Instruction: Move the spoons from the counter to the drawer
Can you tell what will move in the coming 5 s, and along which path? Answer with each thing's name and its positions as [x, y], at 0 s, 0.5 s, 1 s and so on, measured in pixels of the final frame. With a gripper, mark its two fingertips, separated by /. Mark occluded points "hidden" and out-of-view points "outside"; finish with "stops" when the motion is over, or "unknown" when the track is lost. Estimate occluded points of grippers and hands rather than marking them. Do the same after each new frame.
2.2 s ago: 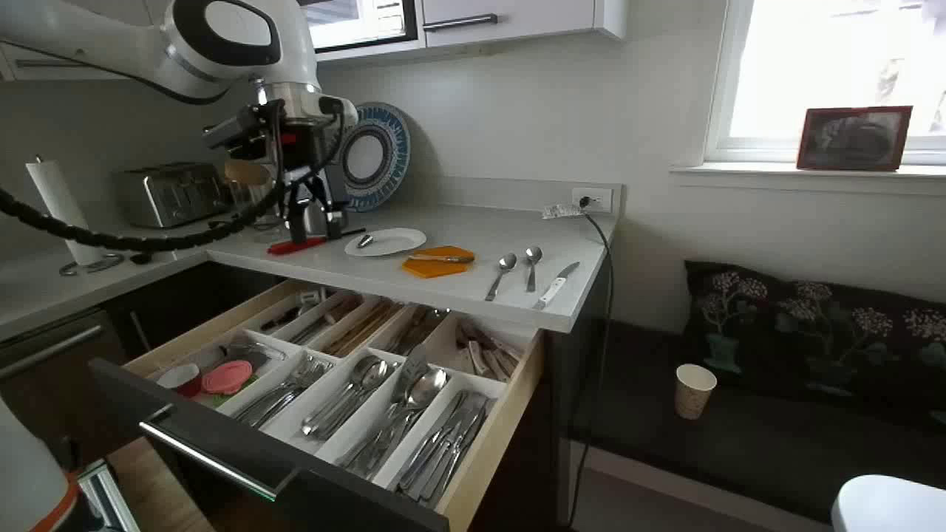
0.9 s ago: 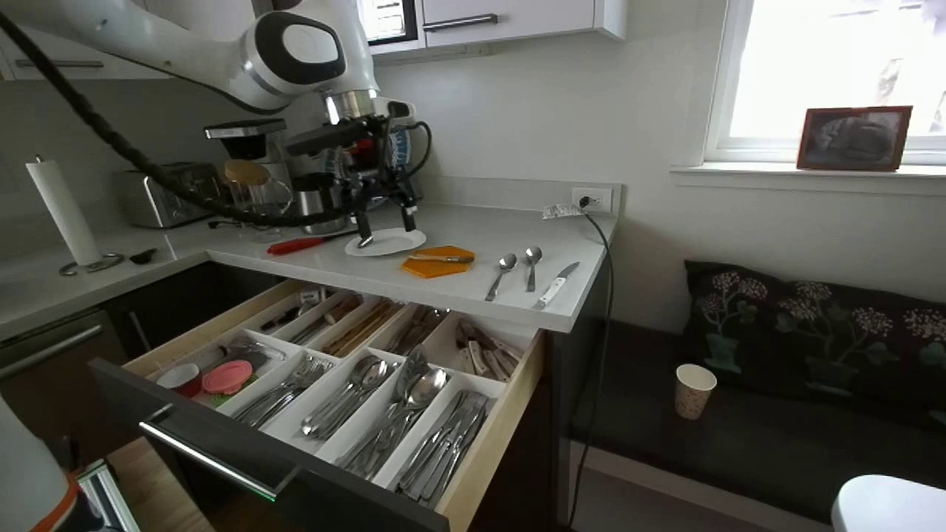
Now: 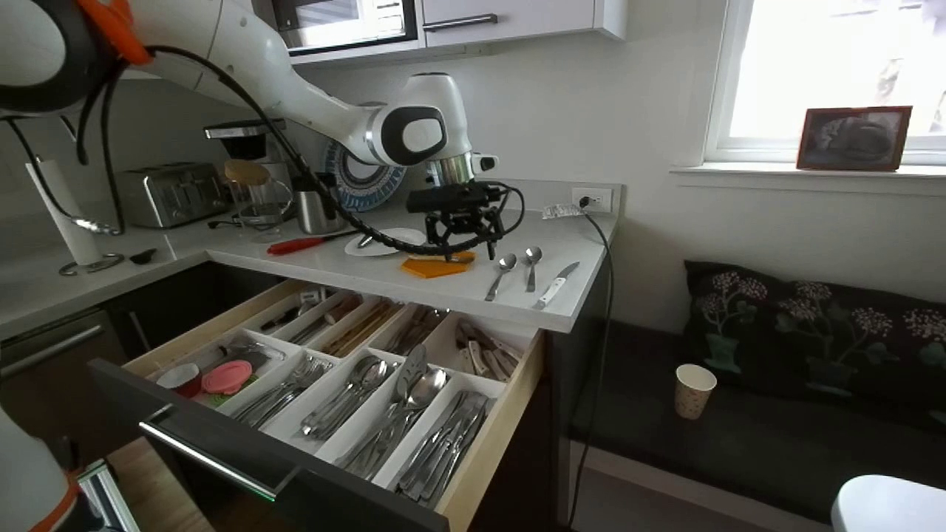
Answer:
silver spoon: [501, 275] [501, 275] [501, 275] [501, 275] [501, 275] [495, 273] [487, 271] [463, 278] [417, 313] [367, 350] [366, 349]
gripper: [492, 258]/[452, 261] [498, 260]/[458, 263] [500, 265]/[461, 268] [511, 270]/[474, 271] [510, 274]/[491, 274] [509, 278]/[503, 278] [496, 274]/[492, 274] [470, 275]/[466, 274] [430, 302]/[426, 301] [379, 346]/[375, 345] [380, 345]/[376, 344]

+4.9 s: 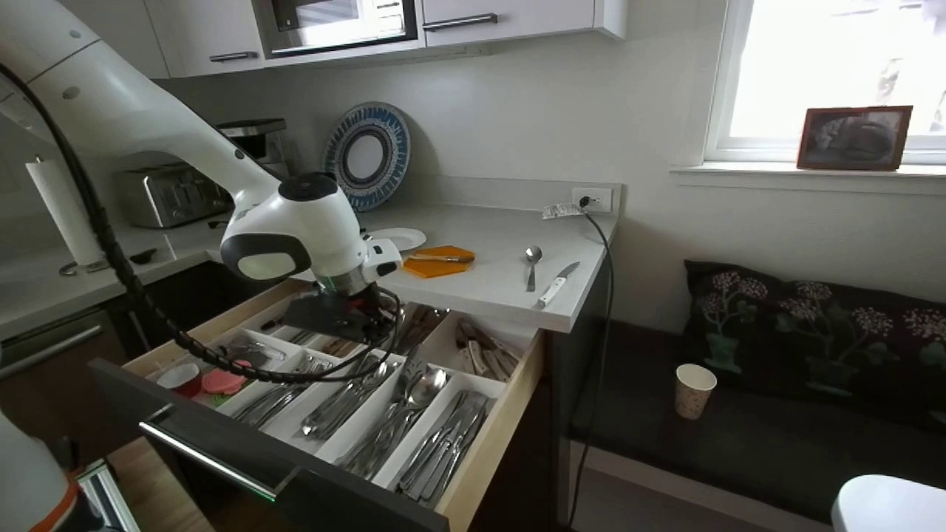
silver spoon: [365, 347] [368, 355] [359, 383] [352, 392] stops
gripper: [380, 343]/[376, 342] [375, 357]/[371, 356] [362, 382]/[358, 381] [361, 394]/[357, 392] [367, 394]/[353, 389] [389, 363]/[355, 358] [418, 324]/[377, 330] [448, 225]/[404, 234] [502, 217]/[459, 226] [504, 214]/[461, 223] [518, 224]/[480, 234]

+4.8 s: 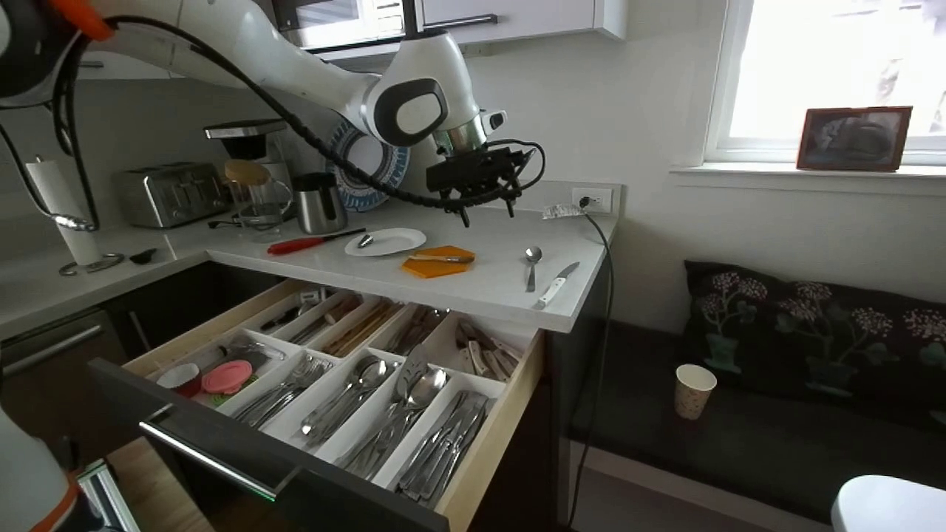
silver spoon: [532, 267] [532, 267] [532, 267] [532, 267] [532, 267] [532, 267] [524, 266] [516, 266] [483, 282] [437, 301] [376, 317]
gripper: [511, 216]/[470, 225] [532, 237]/[494, 246] [551, 251]/[515, 257] [543, 263]/[528, 264] [538, 268]/[531, 268] [537, 271]/[533, 271] [538, 271]/[534, 271] [520, 271]/[516, 271] [494, 288]/[490, 288] [448, 304]/[444, 304] [377, 324]/[373, 324]

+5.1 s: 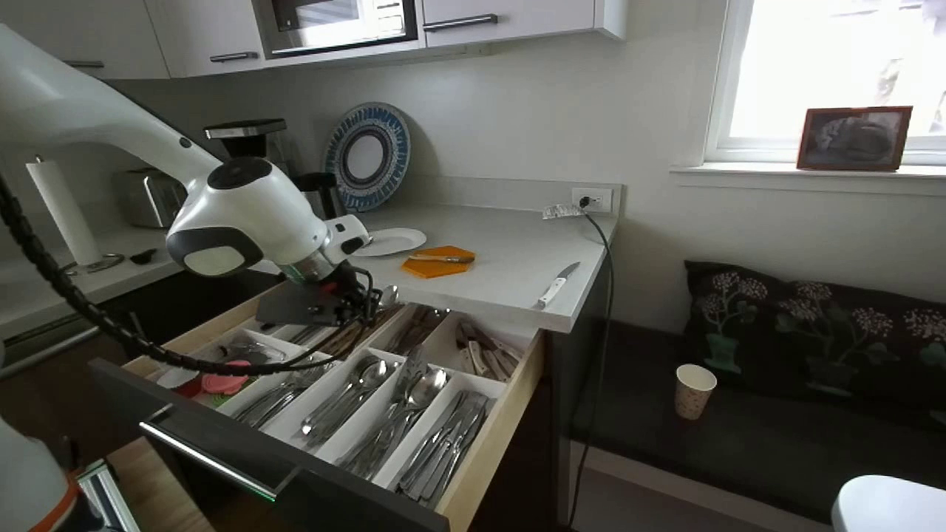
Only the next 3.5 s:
silver spoon: [370, 318] [368, 316] [371, 331] [363, 358] [354, 385] [352, 390] stops
gripper: [373, 324]/[369, 324] [372, 321]/[368, 321] [373, 337]/[369, 336] [363, 368]/[359, 366] [357, 391]/[353, 389] [371, 383]/[354, 376] [391, 337]/[355, 330] [404, 266]/[364, 260]

